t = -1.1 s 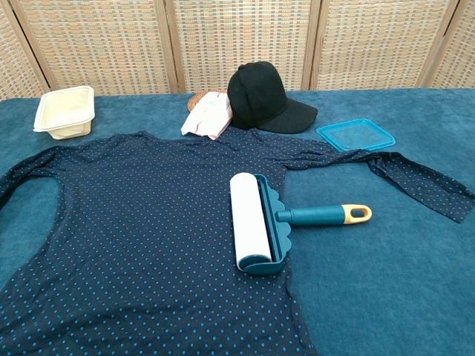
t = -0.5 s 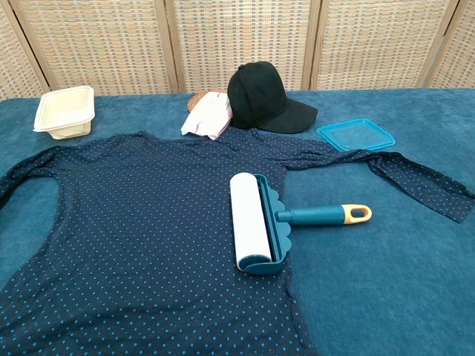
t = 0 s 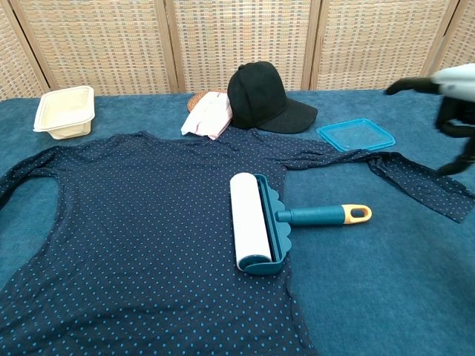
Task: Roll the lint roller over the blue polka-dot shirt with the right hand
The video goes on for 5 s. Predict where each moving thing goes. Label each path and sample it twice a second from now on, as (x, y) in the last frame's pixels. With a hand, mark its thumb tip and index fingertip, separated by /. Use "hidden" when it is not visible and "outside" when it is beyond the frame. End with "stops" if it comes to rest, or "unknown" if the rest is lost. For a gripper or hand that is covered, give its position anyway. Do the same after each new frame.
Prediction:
teal lint roller: (276, 221) (276, 221) (276, 221) (276, 221) (273, 216) (258, 202) (232, 186) (198, 222) (206, 226) (282, 187) (241, 210)
right robot hand: (439, 172)/(386, 92) (328, 199)/(307, 165) (328, 218)/(304, 191) (320, 230)/(304, 207) (313, 225)/(302, 204) (300, 203)/(289, 184) (280, 173)/(264, 155) (246, 208)/(228, 189) (248, 212)/(231, 193) (322, 170)/(306, 153) (282, 195)/(264, 180)

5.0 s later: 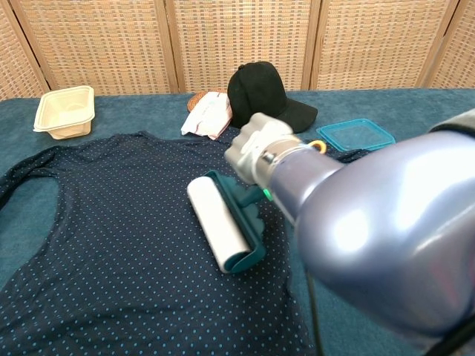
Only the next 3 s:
teal lint roller: (237, 212) (187, 243) (191, 248) (271, 202) (283, 202) stops
right robot hand: (279, 197)/(260, 182) (230, 229)/(210, 210) (235, 231)/(215, 213) (313, 188)/(294, 172) (335, 186)/(301, 158) (361, 148)/(304, 78) (474, 142)/(433, 80)

